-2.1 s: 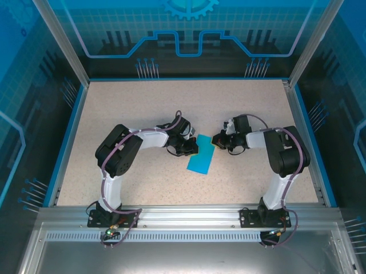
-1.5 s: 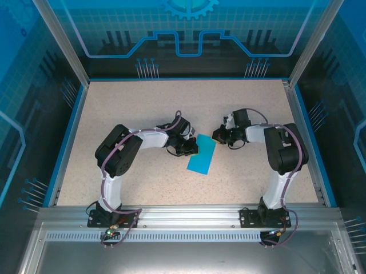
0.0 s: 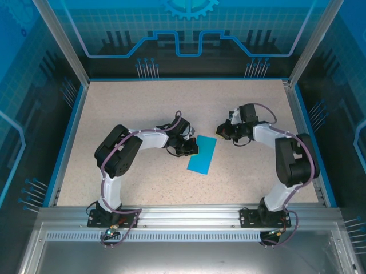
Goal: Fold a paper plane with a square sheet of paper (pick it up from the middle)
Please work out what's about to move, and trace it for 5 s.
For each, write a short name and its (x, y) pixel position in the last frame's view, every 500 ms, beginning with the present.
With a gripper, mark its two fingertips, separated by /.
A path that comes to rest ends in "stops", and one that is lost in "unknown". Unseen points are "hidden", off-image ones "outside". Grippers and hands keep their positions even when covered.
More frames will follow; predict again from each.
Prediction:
robot's left gripper: (197, 154)/(197, 154) (197, 154)/(197, 154) (197, 154)/(197, 154) (197, 154)/(197, 154) (197, 154)/(197, 154) (196, 154)/(196, 154) (196, 154)/(197, 154) (196, 154)/(197, 154) (194, 154)/(199, 152) (188, 145)/(195, 141) (189, 148)/(196, 144)
robot's right gripper: (215, 133)/(215, 133) (208, 161)/(208, 161) (204, 169)/(204, 169) (204, 170)/(204, 170) (213, 156)/(213, 156) (214, 142)/(214, 142) (214, 141)/(214, 141) (214, 138)/(214, 138) (216, 136)/(219, 138) (208, 157)/(213, 160) (206, 157)/(212, 160)

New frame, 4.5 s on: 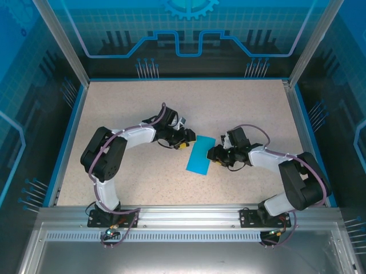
robot's left gripper: (188, 145)/(195, 141) (189, 148)/(196, 144) (189, 149)/(197, 145) (189, 151)/(197, 147) (189, 153)/(197, 149) (189, 155)/(197, 151) (189, 156)/(197, 152) (191, 156)/(198, 152) (194, 153)/(200, 150) (198, 148)/(201, 146) (199, 147)/(199, 147)

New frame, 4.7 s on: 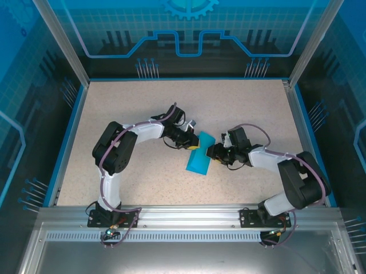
folded blue paper: (201, 153) (197, 146) (193, 143) (190, 148) (189, 152) stops
robot's left gripper: (199, 148)/(199, 147) (197, 144)/(197, 144) (189, 134)/(190, 134) (190, 146)/(190, 146) (190, 145)/(190, 145) (189, 146)/(189, 145) (189, 146)/(189, 146) (189, 146)/(189, 146) (189, 146)/(189, 146) (185, 146)/(192, 145) (168, 144)/(177, 140)
robot's right gripper: (207, 154)/(213, 158) (214, 147)/(221, 150) (223, 150)/(232, 153) (214, 152)/(226, 155) (181, 162)/(194, 157) (178, 165)/(191, 159) (182, 164)/(189, 161) (184, 164)/(189, 162) (184, 165)/(190, 162) (185, 164)/(186, 164) (191, 162)/(192, 162)

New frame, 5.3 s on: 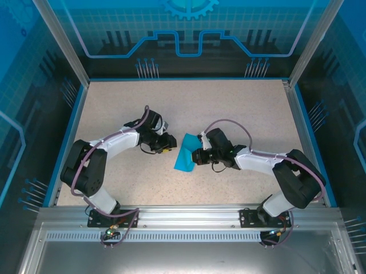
robot's left gripper: (171, 150)/(176, 147) (179, 158)/(183, 157) (179, 159)/(183, 158) (180, 160)/(183, 159) (180, 162)/(183, 161) (181, 163)/(182, 163) stops

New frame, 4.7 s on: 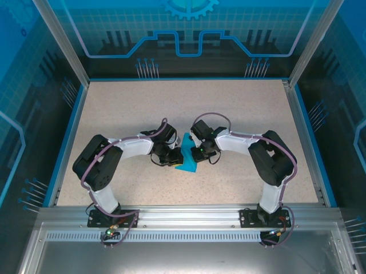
robot's left gripper: (181, 165)/(182, 164) (180, 165)/(182, 164) (180, 165)/(181, 165) (180, 166)/(181, 165) (180, 166)/(181, 166) (180, 166)/(181, 166) (180, 166)/(181, 166) (180, 166)/(181, 166) (180, 167)/(181, 166) (179, 164)/(181, 164) (187, 149)/(189, 148)

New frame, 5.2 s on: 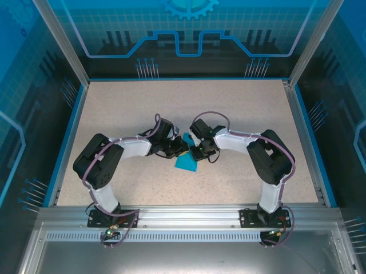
robot's right gripper: (196, 158)/(197, 157) (196, 158)/(197, 157) (194, 157)/(198, 156) (186, 157)/(188, 157) (186, 163)/(187, 163) (188, 164)/(189, 164) (188, 166)/(190, 166) (190, 168)/(191, 169) (191, 170)/(193, 171) stops

